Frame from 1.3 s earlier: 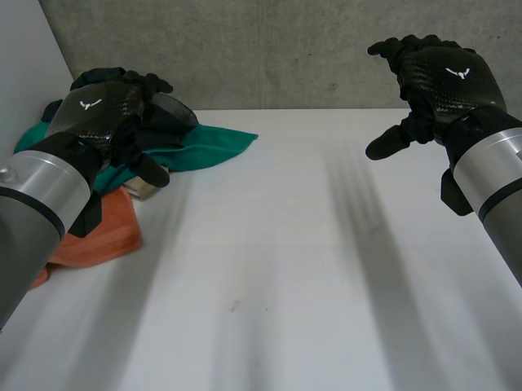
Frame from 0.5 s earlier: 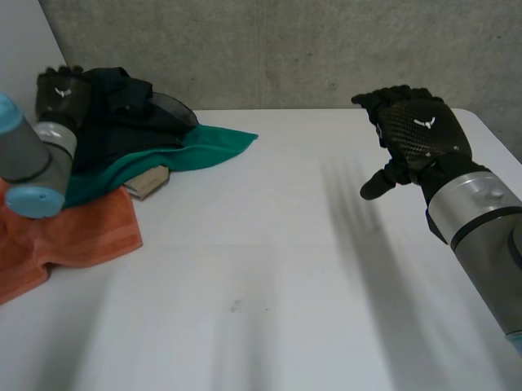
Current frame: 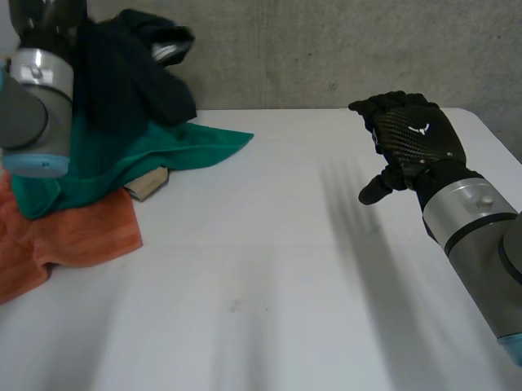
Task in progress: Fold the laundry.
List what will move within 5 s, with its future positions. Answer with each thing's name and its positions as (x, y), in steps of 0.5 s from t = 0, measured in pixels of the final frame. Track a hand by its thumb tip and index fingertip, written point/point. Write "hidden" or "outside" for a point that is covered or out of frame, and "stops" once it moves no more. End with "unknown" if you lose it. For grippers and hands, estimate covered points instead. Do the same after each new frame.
dark shorts: (121, 72) (154, 127) (188, 183) (222, 239) (234, 243) (246, 248) (246, 247) (237, 179) (258, 154) (285, 175) (300, 189)
left robot hand: (86, 37)/(82, 16) (136, 128)/(139, 102) (186, 219)/(196, 187) (237, 310)/(253, 273) (188, 275)/(202, 224) (139, 240)/(150, 174) (145, 264)/(157, 223) (113, 161)/(126, 128) (138, 79)/(150, 50) (192, 139)/(204, 111) (223, 243)/(237, 208)
right robot hand: (362, 200)/(351, 107) (348, 213)/(332, 143) (334, 227)/(313, 179) (320, 241)/(294, 216) (326, 224)/(294, 183) (333, 207)/(295, 150) (321, 263)/(295, 224) (375, 164)/(357, 133) (402, 85)/(388, 57) (390, 140)/(378, 116) (385, 224)/(371, 200)

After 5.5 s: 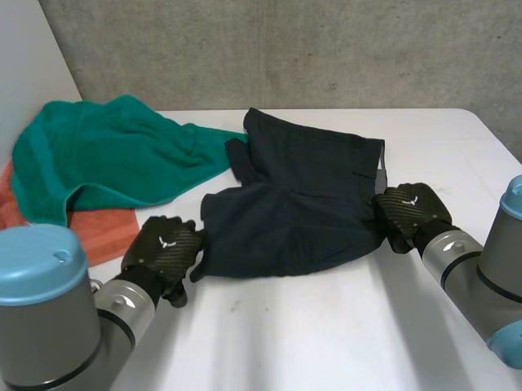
dark shorts: (295, 200) (297, 202) (301, 228) (302, 208) (297, 56) (296, 109) (295, 162) (294, 206) (306, 210) (332, 215) (308, 228)
left robot hand: (180, 302)/(202, 240) (212, 269)/(224, 240) (206, 256)/(218, 230) (194, 198)/(206, 177) (168, 18)/(180, 8) (192, 67)/(203, 47) (216, 116)/(226, 87) (231, 161)/(243, 116) (216, 192)/(236, 112) (214, 213)/(232, 131) (228, 207)/(246, 130)
right robot hand: (396, 247)/(378, 220) (395, 256)/(375, 226) (401, 259)/(383, 231) (413, 209)/(397, 188) (437, 14)/(425, 8) (418, 66)/(407, 49) (400, 118)/(390, 90) (387, 175)/(377, 133) (409, 237)/(393, 179) (419, 213)/(408, 188) (289, 204)/(274, 169)

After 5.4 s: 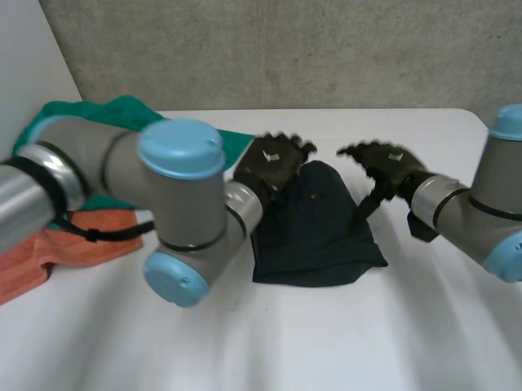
dark shorts: (308, 228) (309, 229) (317, 223) (335, 205) (436, 174) (485, 160) stops
green towel: (116, 156) (116, 156) (116, 156) (116, 156) (116, 156) (115, 143) (113, 122) (111, 100) (161, 146) (245, 237) (278, 274)
left robot hand: (291, 205)/(314, 148) (280, 202)/(315, 120) (275, 206)/(319, 106) (278, 222)/(326, 113) (287, 216)/(332, 106) (247, 174)/(281, 82) (173, 112)/(194, 49) (99, 49)/(107, 17) (108, 90)/(115, 52) (174, 199)/(187, 132) (206, 264)/(219, 215)
right robot hand: (353, 223)/(339, 152) (373, 237)/(361, 166) (385, 235)/(376, 173) (385, 206)/(379, 170) outside outside outside (387, 247)/(359, 179) (380, 260)/(355, 190) (370, 283)/(348, 208) (340, 335)/(321, 274)

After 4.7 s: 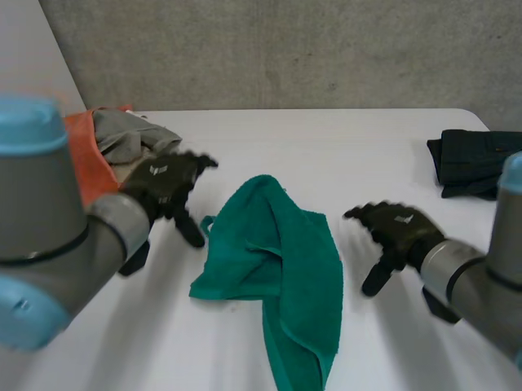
green towel: (279, 273) (277, 275) (245, 197) (277, 147) (279, 157) (273, 182) (267, 207) (266, 210) (269, 209) (276, 206) (266, 199)
left robot hand: (200, 243)/(215, 164) (210, 279)/(222, 248) (127, 138)/(143, 110) (130, 84)/(146, 52) (134, 136)/(152, 98) (139, 214)/(160, 169) (143, 292)/(167, 240) (146, 288)/(166, 247) (140, 253)/(153, 227) (111, 180)/(115, 159) (128, 130)/(130, 109)
right robot hand: (366, 292)/(346, 215) (323, 363)/(304, 314) (431, 186)/(418, 161) (446, 102)/(438, 80) (437, 125)/(428, 102) (422, 174)/(411, 150) (407, 223)/(393, 198) (406, 235)/(392, 209) (430, 216)/(414, 188) (488, 165)/(467, 121) (380, 269)/(365, 201)

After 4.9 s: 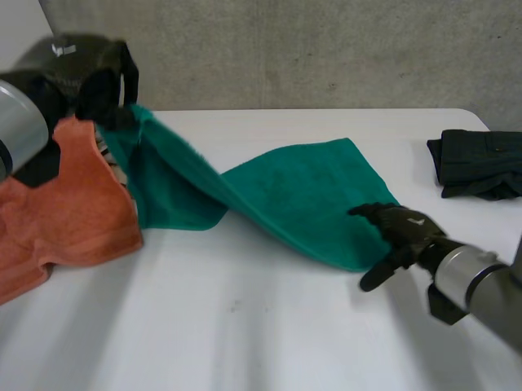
green towel: (254, 195) (312, 211) (358, 228) (352, 248) (351, 205) (330, 39) (287, 209) (289, 209) (286, 205) (294, 208) (306, 146)
left robot hand: (130, 124)/(130, 102) (119, 152)/(126, 136) (134, 185)/(147, 165) (237, 232)/(253, 183) (244, 211)/(255, 188) (177, 69)/(184, 49) (172, 273)/(191, 222) (160, 243)/(174, 209) (142, 226)/(153, 204) (127, 209)/(139, 193) (113, 122)/(126, 109)
right robot hand: (364, 286)/(349, 212) (446, 199)/(430, 157) (501, 145)/(483, 128) (454, 208)/(436, 186) (460, 177)/(446, 159) (471, 39)/(462, 20) (408, 231)/(396, 205) (414, 230)/(400, 205) (444, 198)/(428, 177) (470, 177)/(449, 158) (488, 108)/(469, 93)

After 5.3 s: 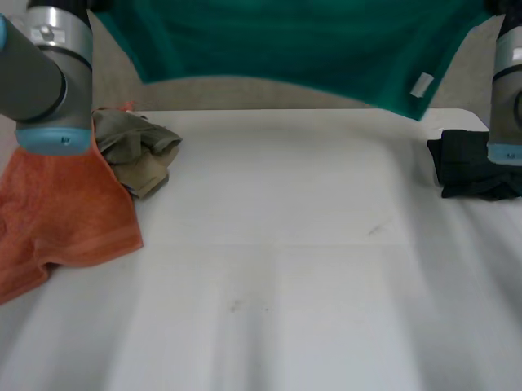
green towel: (302, 39) (302, 183) (299, 294) (290, 279) (297, 279) (325, 274) (321, 282) (307, 286) (290, 288) (274, 291) (274, 291)
left robot hand: (102, 8)/(108, 0) (109, 194)/(124, 176) (117, 328)/(138, 303) (127, 272)/(145, 235) (130, 270)/(154, 192) (139, 276)/(163, 195) (145, 278)/(171, 194) (147, 277)/(170, 190) (149, 275)/(167, 185) (150, 273)/(164, 181) (210, 303)/(218, 217)
right robot hand: (496, 10)/(488, 0) (499, 157)/(476, 140) (488, 263)/(456, 241) (440, 219)/(422, 192) (482, 235)/(466, 184) (486, 243)/(476, 223) (309, 254)/(287, 278) (268, 258)/(243, 282) (261, 260)/(236, 273) (254, 262)/(228, 265) (300, 301)/(274, 248)

